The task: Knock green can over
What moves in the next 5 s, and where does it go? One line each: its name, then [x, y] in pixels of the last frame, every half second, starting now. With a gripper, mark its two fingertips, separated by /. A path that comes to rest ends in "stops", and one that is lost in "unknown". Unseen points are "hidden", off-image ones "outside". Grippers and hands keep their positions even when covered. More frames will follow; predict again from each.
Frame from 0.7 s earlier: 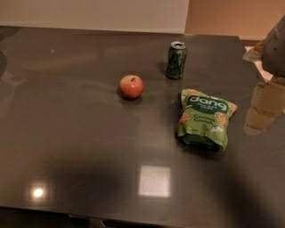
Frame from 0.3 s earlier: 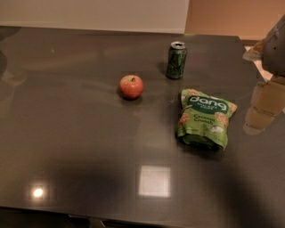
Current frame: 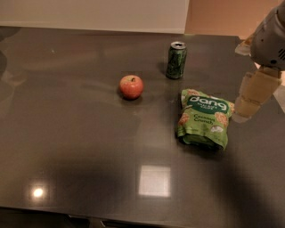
green can: [176, 61] [176, 61] [176, 61] [176, 61] [176, 61] [176, 61] [177, 60] [178, 57] [179, 49] [179, 50] [180, 60]
robot gripper: [239, 120]/[236, 50] [214, 96]/[224, 41] [197, 79]/[212, 42] [184, 68]/[198, 45] [173, 61]/[183, 44] [165, 61]/[175, 46] [164, 58]/[171, 48] [166, 53]/[171, 48] [166, 46]/[171, 41] [166, 50]/[170, 43] [168, 64]/[171, 53]

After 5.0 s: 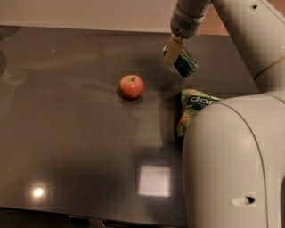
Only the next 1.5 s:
green can: [180, 60] [180, 65] [179, 70] [169, 77]
robot gripper: [168, 64]/[171, 53] [169, 72]/[171, 60] [170, 78]/[170, 66] [172, 89]/[169, 65]

